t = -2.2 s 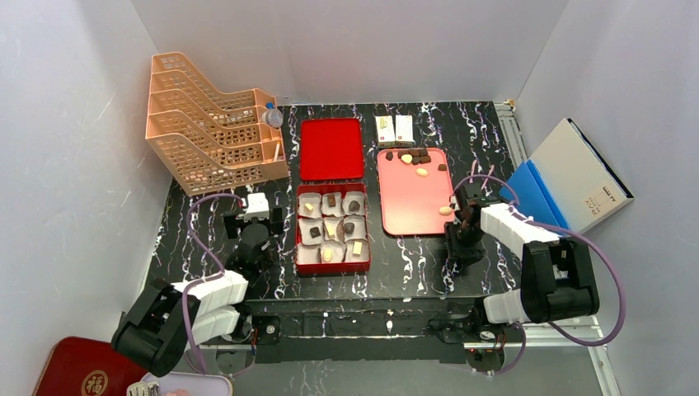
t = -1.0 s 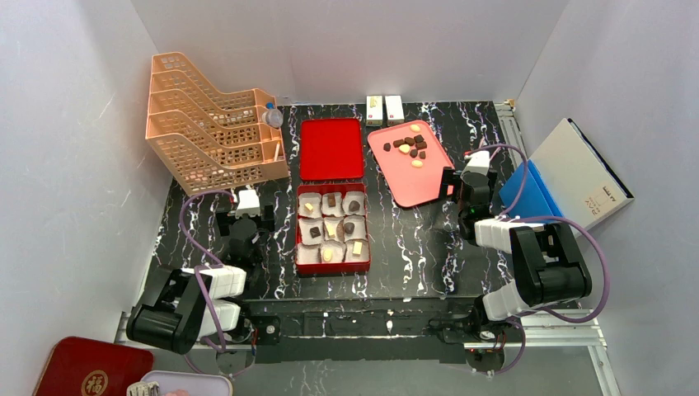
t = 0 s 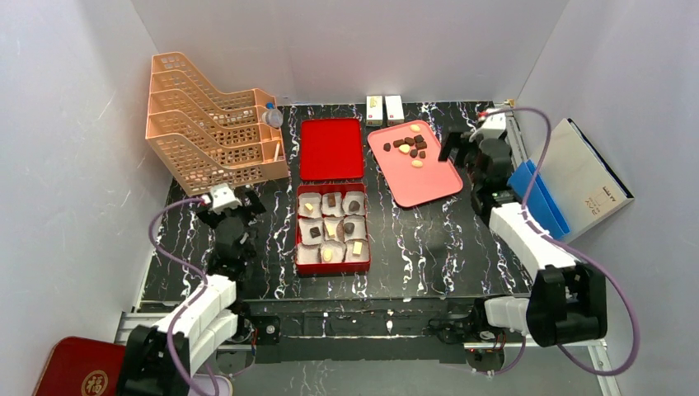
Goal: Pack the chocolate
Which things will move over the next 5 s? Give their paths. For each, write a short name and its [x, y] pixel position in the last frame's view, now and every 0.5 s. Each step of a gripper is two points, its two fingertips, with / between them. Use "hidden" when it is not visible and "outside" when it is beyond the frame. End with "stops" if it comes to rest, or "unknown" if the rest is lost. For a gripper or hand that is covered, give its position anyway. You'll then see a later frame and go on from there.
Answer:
robot's left gripper: [218, 200]/[248, 188] [226, 193]/[245, 182] [227, 195]/[245, 185] [232, 193]/[239, 189] [223, 198]/[246, 184] [224, 200]/[249, 182] [222, 202]/[247, 184] [229, 204]/[255, 187] stops
robot's right gripper: [445, 139]/[477, 142] [443, 132]/[443, 132] [427, 129]/[452, 128] [436, 130]/[441, 130] [426, 132]/[450, 131] [426, 132]/[450, 133] [423, 135]/[446, 136] [410, 143]/[433, 143] [395, 149]/[418, 147] [358, 142]/[379, 137] [349, 154]/[368, 148]

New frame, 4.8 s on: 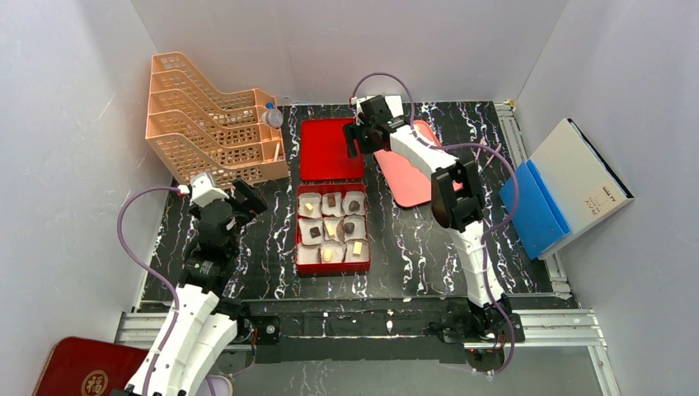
robot's right gripper: [348, 154]/[368, 149] [344, 163]/[364, 156] [345, 164]/[364, 157] [346, 167]/[366, 161] [348, 166]/[367, 160] [351, 163]/[370, 158] [352, 163]/[371, 158] [363, 83]/[390, 79] [378, 83]/[384, 83] [365, 137]/[382, 136] [355, 156]/[372, 152]

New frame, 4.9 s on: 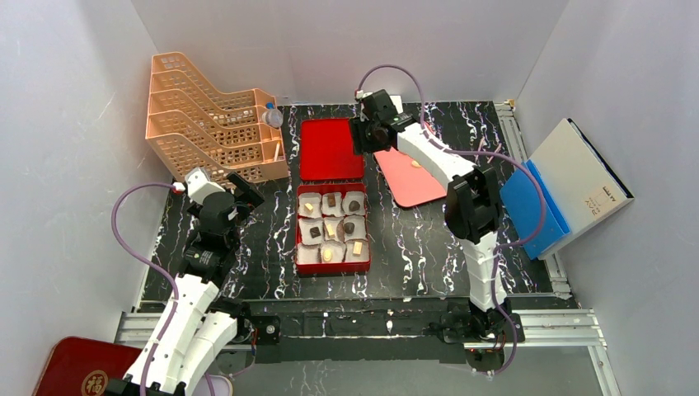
robot's left gripper: [228, 202]/[251, 183] [229, 203]/[252, 184] [230, 203]/[253, 184] [230, 203]/[253, 184] [229, 204]/[253, 185] [229, 203]/[253, 185] [229, 203]/[253, 186] [230, 204]/[253, 186] [232, 203]/[255, 187] [234, 204]/[257, 188] [239, 206]/[265, 189]
robot's right gripper: [355, 151]/[372, 148] [359, 166]/[376, 162] [359, 175]/[375, 171] [356, 172]/[371, 168] [360, 170]/[366, 169] [363, 169]/[363, 169] [363, 169]/[363, 169] [364, 163]/[364, 163] [369, 152]/[369, 152] [367, 141]/[367, 141] [367, 129]/[367, 129]

